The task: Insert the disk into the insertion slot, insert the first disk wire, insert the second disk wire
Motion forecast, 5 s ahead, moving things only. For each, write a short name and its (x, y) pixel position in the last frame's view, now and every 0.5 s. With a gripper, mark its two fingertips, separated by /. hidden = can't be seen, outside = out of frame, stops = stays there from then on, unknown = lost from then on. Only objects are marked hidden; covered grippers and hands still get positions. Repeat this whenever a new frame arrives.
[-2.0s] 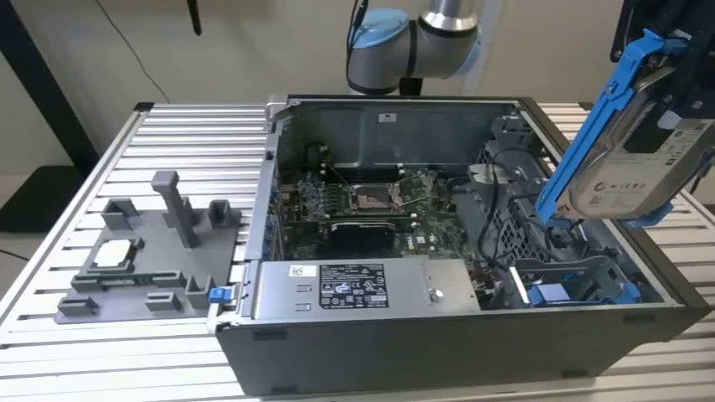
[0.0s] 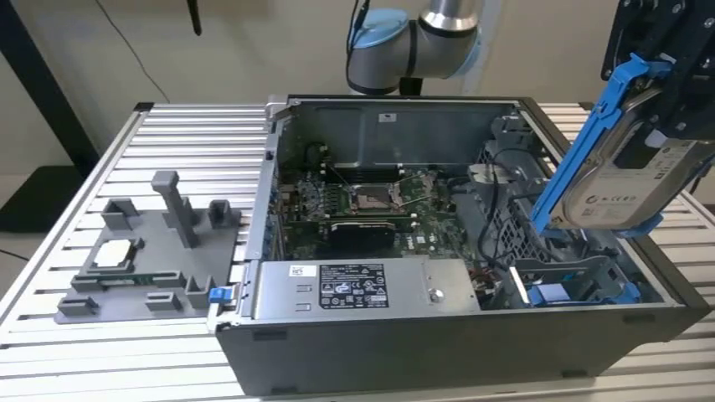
hard disk in blue caddy: (632, 157) (632, 159) (630, 162) (626, 166) (621, 171) (617, 175) (613, 180) stops
gripper: (617, 155)/(617, 155) (617, 155)/(617, 155) (615, 159)/(615, 159) (611, 165)/(611, 165) (606, 171)/(607, 171) (604, 174)/(604, 174) (602, 177)/(602, 177) (600, 179)/(600, 179) stops

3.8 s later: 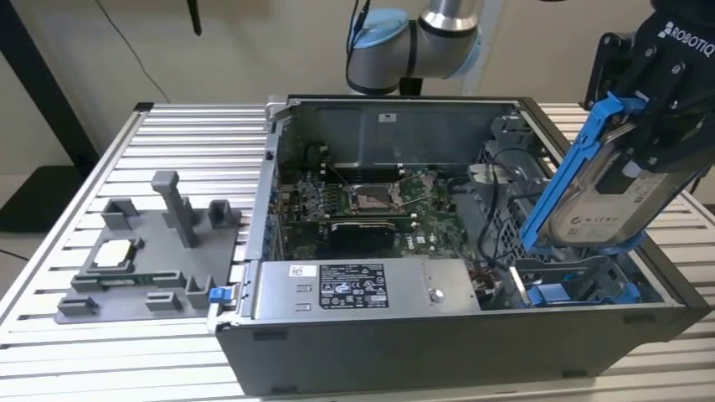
hard disk in blue caddy: (611, 182) (611, 183) (610, 184) (610, 184) (609, 185) (606, 188) (602, 192) (598, 197) (597, 198) (596, 201) (594, 206)
gripper: (600, 180)/(600, 180) (599, 180)/(599, 180) (599, 181)/(599, 181) (598, 182)/(598, 182) (598, 183)/(598, 183) (596, 184)/(596, 184) (592, 190)/(592, 190) (588, 193)/(588, 193) (588, 194)/(588, 194) (586, 197)/(586, 197) (583, 202)/(583, 202)

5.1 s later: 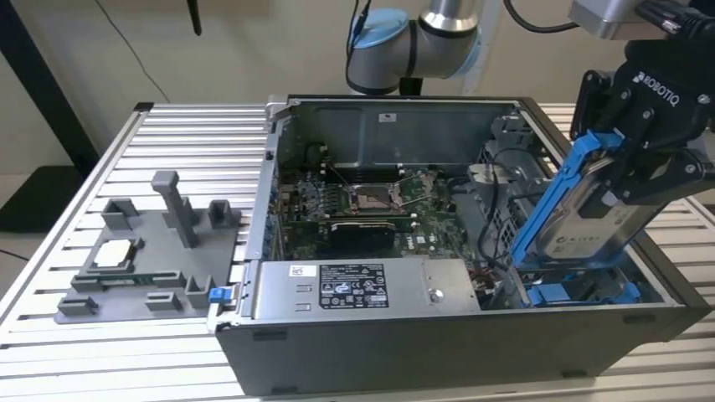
hard disk in blue caddy: (593, 207) (596, 212) (598, 218) (597, 222) (595, 225) (593, 229) (590, 234) (587, 238) (584, 242) stops
gripper: (583, 203)/(583, 203) (587, 208)/(587, 208) (592, 213)/(592, 213) (592, 217)/(592, 217) (590, 220)/(590, 220) (586, 225)/(586, 225) (582, 232)/(582, 232) (578, 237)/(578, 237) stops

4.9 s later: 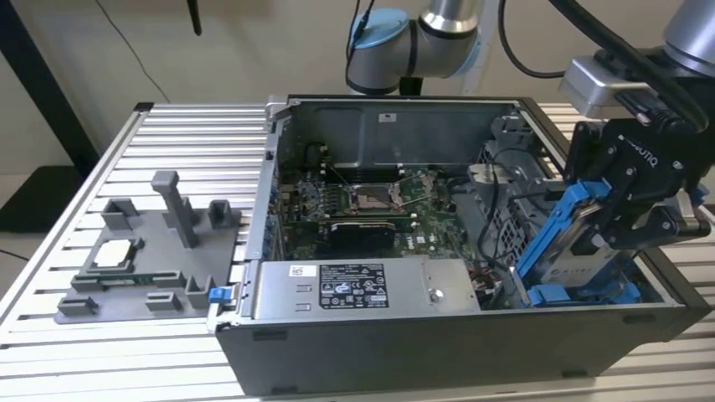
hard disk in blue caddy: (583, 243) (574, 261) (564, 278) (556, 291) stops
gripper: (576, 240)/(576, 240) (570, 227)/(587, 251) (561, 201)/(607, 269) (565, 194)/(613, 262) (570, 186)/(620, 255) (570, 186)/(620, 254) (567, 182)/(616, 249) (562, 176)/(609, 240) (556, 168)/(600, 229) (550, 160)/(591, 218) (545, 154)/(585, 209)

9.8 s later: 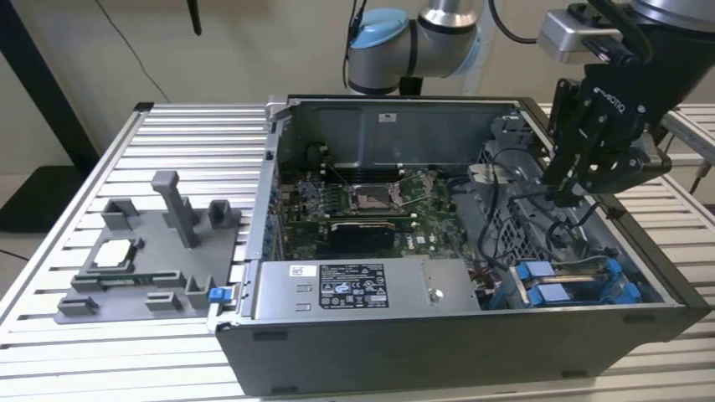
gripper: (545, 158)/(583, 214) (547, 158)/(585, 214) (557, 192)/(557, 192) (556, 191)/(556, 191) (556, 192)/(556, 192) (556, 192)/(556, 192) (557, 195)/(557, 195) (559, 199)/(559, 199) (562, 203)/(562, 203) (563, 208)/(563, 208) (565, 213)/(565, 213)

